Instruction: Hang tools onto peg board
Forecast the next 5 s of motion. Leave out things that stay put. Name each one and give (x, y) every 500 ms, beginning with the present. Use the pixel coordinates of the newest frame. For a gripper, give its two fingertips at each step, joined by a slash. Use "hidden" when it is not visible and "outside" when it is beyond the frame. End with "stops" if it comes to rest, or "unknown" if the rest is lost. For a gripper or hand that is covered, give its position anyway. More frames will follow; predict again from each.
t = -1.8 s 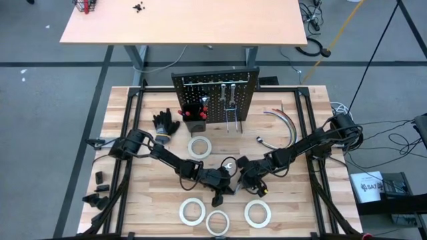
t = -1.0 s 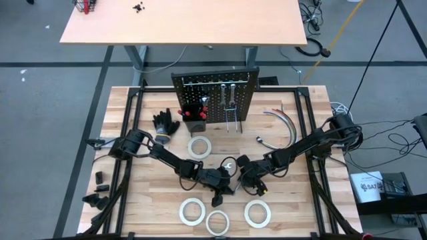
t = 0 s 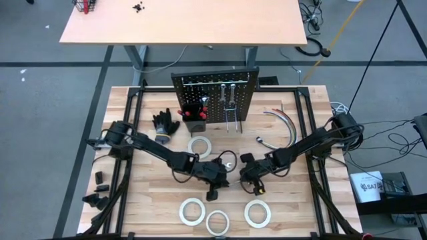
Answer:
small silver wrench: (236, 181) (236, 171) (235, 155) (230, 155) (222, 160) (220, 159) (218, 158) (218, 157) (218, 158) (218, 160) (222, 149)
robot's left gripper: (229, 184)/(229, 187) (204, 169)/(204, 172) (202, 160)/(202, 163) (213, 164)/(212, 174) (215, 155)/(215, 168) (217, 152)/(217, 164) (217, 152)/(216, 164) (218, 151)/(218, 158) stops
robot's right gripper: (241, 181)/(241, 180) (239, 171)/(239, 171) (235, 157)/(235, 157) (229, 157)/(229, 157) (222, 162)/(222, 162) (220, 164)/(220, 164) (218, 158)/(218, 158) (218, 157)/(218, 157) (217, 157)/(217, 153) (216, 165)/(216, 159) (216, 162)/(216, 162)

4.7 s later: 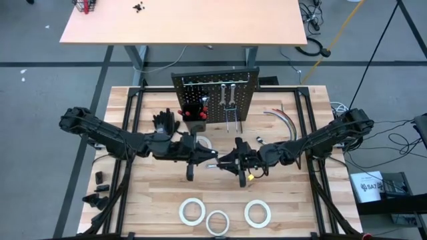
small silver wrench: (218, 160) (225, 141) (232, 123) (240, 104) (240, 103) (241, 102) (240, 101) (238, 101) (241, 103) (243, 104) (245, 105)
robot's left gripper: (218, 154)/(218, 155) (217, 152)/(217, 158) (198, 140)/(198, 147) (197, 140)/(197, 147) (197, 140)/(197, 147) (197, 140)/(197, 146) (197, 139)/(197, 145) (196, 139)/(197, 146) (197, 138)/(197, 145) (186, 127)/(186, 134) (181, 123)/(182, 129)
robot's right gripper: (216, 164)/(216, 160) (216, 160)/(216, 159) (236, 125)/(236, 124) (236, 109)/(236, 109) (237, 105)/(237, 105) (237, 105)/(237, 105) (235, 104)/(235, 104) (235, 105)/(235, 105) (238, 104)/(238, 104) (238, 107)/(238, 107) (241, 107)/(241, 107)

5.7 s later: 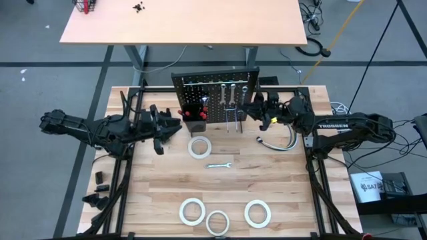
robot's left gripper: (181, 120)/(183, 126) (181, 120)/(183, 126) (181, 120)/(183, 126) (182, 124)/(183, 130) (184, 137)/(183, 143) (192, 168)/(190, 175) (199, 173)/(199, 179) (207, 167)/(207, 168) stops
robot's right gripper: (239, 105)/(239, 105) (239, 102)/(239, 102) (238, 104)/(238, 101) (239, 108)/(240, 101) (244, 123)/(244, 116) (239, 167)/(237, 160) (227, 186)/(227, 178) (224, 175)/(225, 168) (219, 170)/(222, 162) (219, 167)/(221, 159) (216, 168)/(218, 160)

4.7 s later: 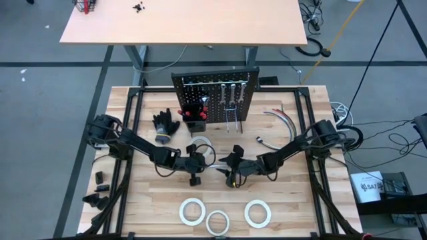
robot's right gripper: (216, 168)/(219, 160) (217, 168)/(219, 160) (221, 171)/(222, 166) (223, 173)/(224, 170) (224, 173)/(224, 172) (223, 173)/(223, 172) (222, 175)/(222, 171) stops

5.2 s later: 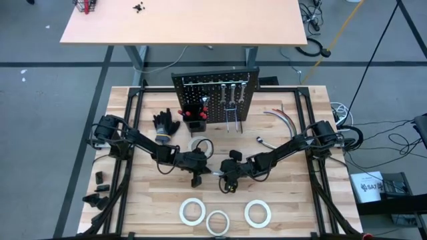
silver combination wrench: (218, 173) (219, 174) (218, 177) (218, 177) (218, 177) (217, 178) (216, 178) (219, 180) stops
robot's left gripper: (206, 174)/(206, 174) (206, 175)/(206, 175) (206, 179)/(206, 179) (204, 178)/(204, 178) (204, 171)/(204, 171) (202, 172)/(202, 172) (203, 175)/(203, 175) (207, 179)/(207, 179) (213, 181)/(213, 181) (211, 180)/(211, 181) (208, 180)/(208, 181)
robot's right gripper: (223, 177)/(225, 171) (225, 179)/(226, 173) (225, 180)/(226, 173) (225, 180)/(226, 173) (225, 180)/(226, 173) (225, 180)/(226, 173) (224, 184)/(224, 177) (231, 185)/(231, 179) (231, 183)/(231, 182) (230, 182)/(230, 181) (228, 179)/(229, 178)

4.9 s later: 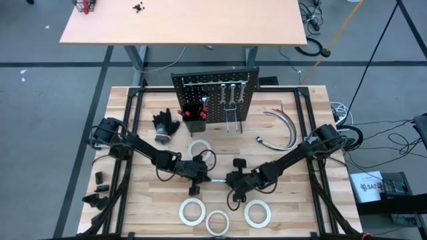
silver combination wrench: (220, 181) (222, 181) (225, 181) (225, 180) (225, 179) (222, 179) (220, 176) (223, 177) (222, 168) (221, 153) (219, 152)
robot's left gripper: (209, 180)/(209, 181) (209, 182)/(209, 182) (208, 183)/(208, 183) (210, 185)/(210, 185) (211, 186)/(211, 186) (209, 182)/(209, 182) (205, 178)/(205, 180) (202, 174)/(202, 176) (195, 157)/(195, 159) (198, 154)/(198, 157) (211, 154)/(210, 165)
robot's right gripper: (229, 180)/(229, 179) (224, 179)/(225, 174) (241, 186)/(242, 179) (235, 185)/(235, 179) (233, 182)/(234, 176) (232, 181)/(233, 176) (232, 180)/(232, 180) (233, 181)/(233, 181) (232, 169)/(232, 168) (228, 156)/(228, 156) (223, 157)/(223, 157)

